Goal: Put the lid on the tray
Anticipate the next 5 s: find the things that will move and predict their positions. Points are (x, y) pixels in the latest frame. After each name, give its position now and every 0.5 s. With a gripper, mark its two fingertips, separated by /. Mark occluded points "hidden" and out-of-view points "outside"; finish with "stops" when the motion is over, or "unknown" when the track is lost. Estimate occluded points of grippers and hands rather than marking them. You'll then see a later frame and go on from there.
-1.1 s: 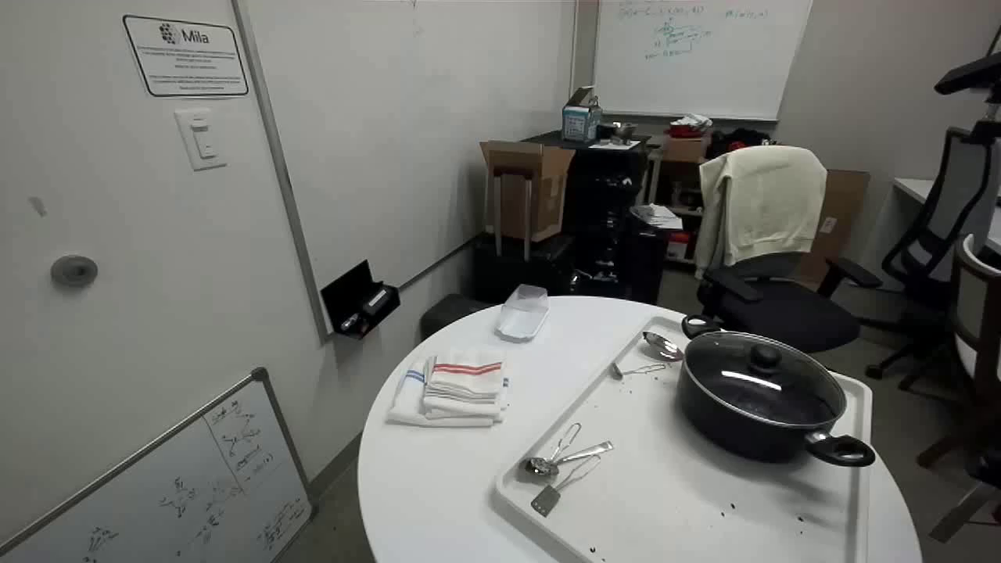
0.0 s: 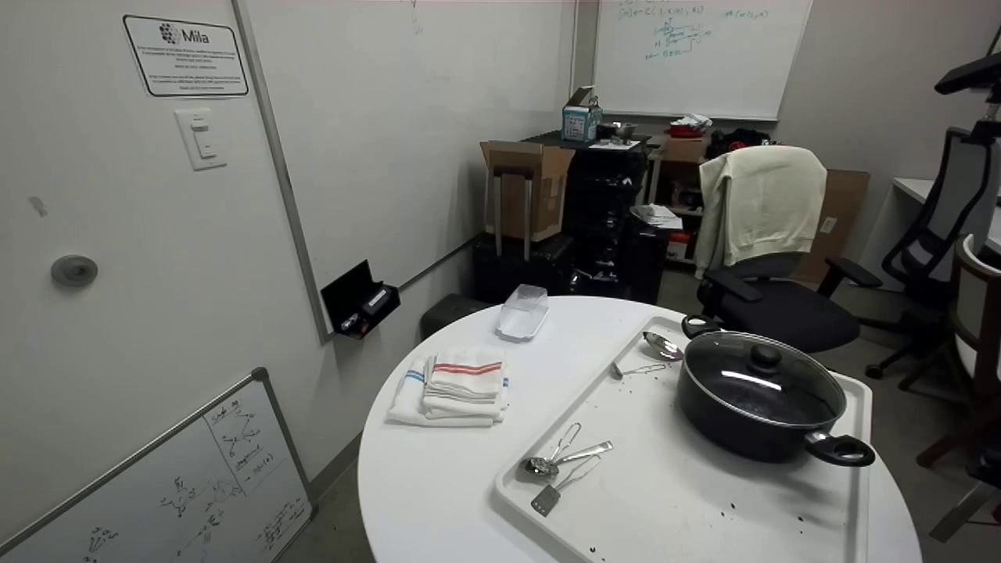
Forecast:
gripper: outside (967, 224)/(915, 241) (877, 240)/(823, 251) (825, 269)/(772, 276) (805, 295)/(753, 299) (796, 320)/(744, 321) (801, 340)/(748, 342) (799, 349)/(747, 351) (795, 354)/(747, 357) (779, 357)/(752, 358) (779, 356)/(752, 357)

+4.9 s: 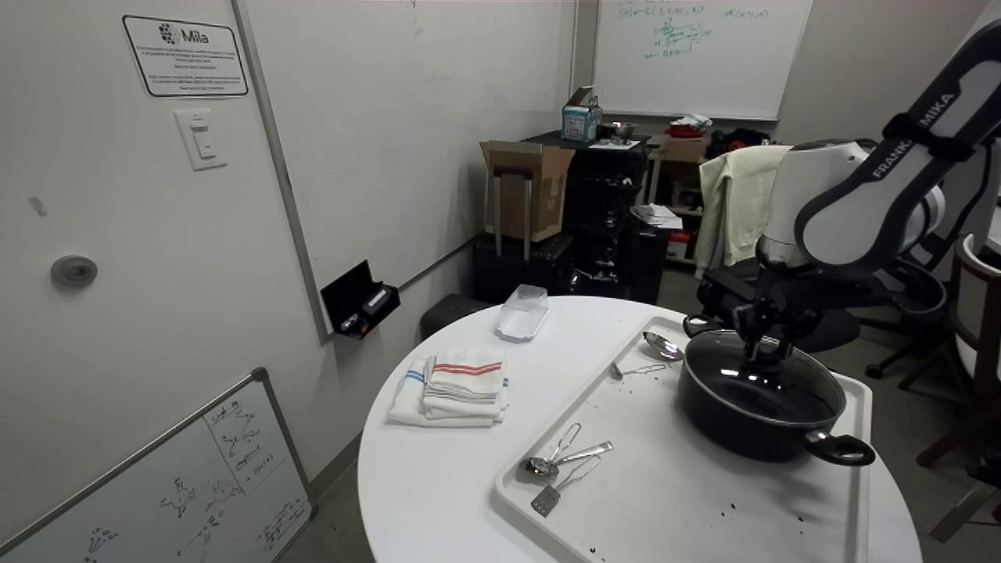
glass lid with black knob: (763, 375) (762, 368) (753, 366) (745, 385) (739, 416) (737, 445) (741, 481) (733, 488) (721, 495) (706, 504) (697, 504)
gripper: (779, 356)/(752, 358) (776, 348)/(749, 349) (767, 339)/(741, 342) (753, 356)/(728, 363) (748, 385)/(725, 398) (743, 408)/(724, 428) (745, 442)/(728, 465) (737, 449)/(720, 471) (727, 458)/(713, 479) (711, 469)/(699, 491) (701, 470)/(690, 495)

